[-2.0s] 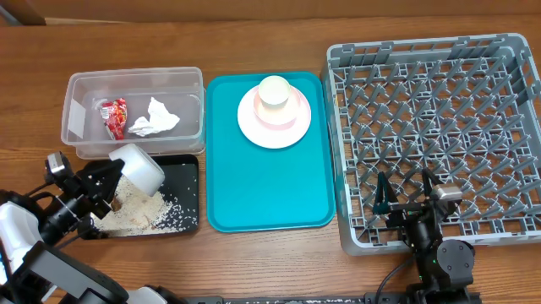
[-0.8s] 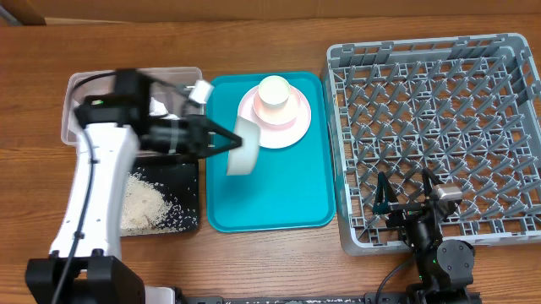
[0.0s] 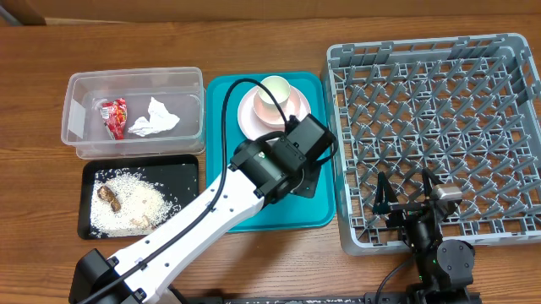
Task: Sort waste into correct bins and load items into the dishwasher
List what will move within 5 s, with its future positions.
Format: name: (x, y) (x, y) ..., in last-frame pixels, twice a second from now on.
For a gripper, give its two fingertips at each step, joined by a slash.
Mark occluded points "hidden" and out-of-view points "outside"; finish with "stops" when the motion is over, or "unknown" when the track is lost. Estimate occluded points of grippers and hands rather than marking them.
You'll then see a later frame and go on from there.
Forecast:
robot's left gripper: (296, 174)/(296, 174) (279, 186)/(279, 186) (264, 176)/(265, 176) (255, 167)/(276, 169) (237, 162)/(279, 163) (122, 131)/(157, 99) (118, 133)/(152, 99) stops
robot's right gripper: (381, 174)/(422, 170) (381, 174)/(422, 170) (381, 174)/(422, 169) (386, 171)/(428, 169) (415, 173)/(465, 172) (344, 128)/(379, 131) (305, 124)/(305, 124) (270, 150)/(270, 150) (244, 183)/(252, 181) (231, 181)/(250, 177) (230, 183)/(249, 178)

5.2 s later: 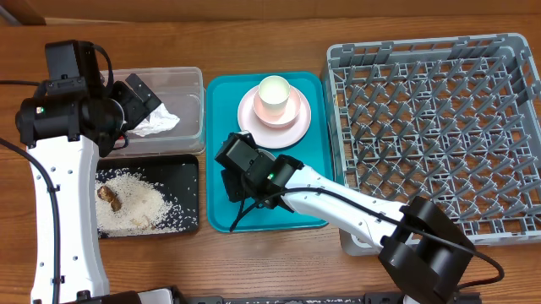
white bowl: (255, 173) (255, 173) (255, 173) (260, 171) (264, 170) (264, 170) (264, 170) (264, 170) hidden (337, 56) (348, 57)
robot's right gripper: (228, 183)/(247, 177) (227, 188)/(245, 181) (235, 190)/(245, 186) (243, 191)/(251, 187) (247, 191)/(258, 186) (247, 191)/(258, 186) (245, 187)/(253, 183) (250, 190)/(257, 187) (247, 178)/(247, 178) (279, 97)/(279, 97) (369, 48)/(369, 48)

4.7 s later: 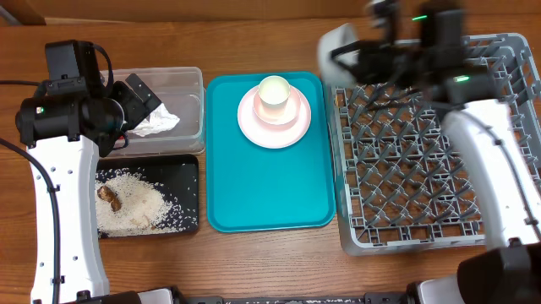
white bowl: (337, 56) (356, 58) (350, 68) (350, 75) (352, 81) (357, 84) stops
robot's right gripper: (330, 57)/(331, 57) (364, 56)/(364, 56) (359, 64)/(359, 65) (355, 73)/(355, 73) (358, 75)/(358, 75) (367, 76)/(368, 76) (389, 77)/(391, 81) (394, 83)/(402, 88) (358, 127)/(373, 128) (343, 131)/(358, 130) (338, 125)/(351, 125)

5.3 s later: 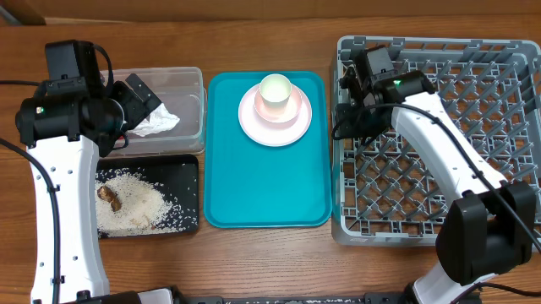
robot's right gripper: (336, 130)/(348, 129) (338, 139)/(347, 139) (339, 142)/(345, 142) (339, 145)/(345, 145) (338, 146)/(344, 146) (337, 148)/(343, 147) (337, 147)/(343, 147) (336, 148)/(342, 148) (334, 136)/(345, 135) (299, 110)/(332, 108) (283, 101)/(309, 97)

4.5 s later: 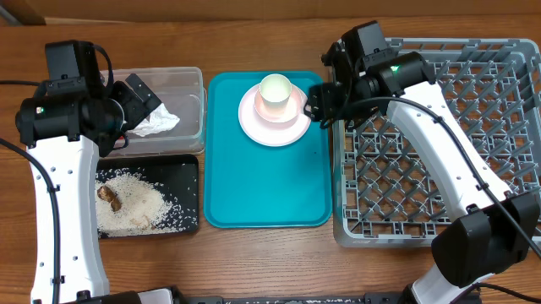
cream cup: (276, 92) (276, 92) (276, 92) hidden hidden hidden hidden hidden hidden hidden (313, 62)
robot's right gripper: (299, 110)/(332, 108) (283, 101)/(309, 97) (285, 93)/(304, 89) (253, 103)/(271, 94) (247, 100)/(261, 88) (251, 97)/(264, 86) (261, 100)/(272, 91) (267, 101)/(275, 95) (271, 99)/(272, 98) (270, 89)/(270, 89) (308, 63)/(308, 63)

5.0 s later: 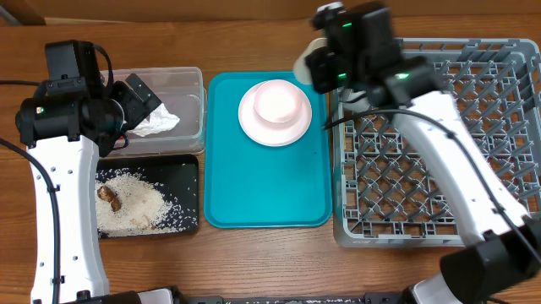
cream cup: (313, 62) (348, 63) (383, 65) (410, 69) (404, 79) (401, 88) (400, 90) (398, 92) (396, 92) (395, 93) (401, 89)
robot's right gripper: (308, 63)/(308, 63) (401, 53)/(401, 53) (434, 49)/(434, 49) (425, 62)/(425, 62) (419, 73)/(419, 73) (416, 78)/(416, 79) (416, 79)/(416, 80) (414, 83)/(414, 83) (410, 85)/(410, 85) (410, 87)/(410, 88) (414, 96)/(415, 100)

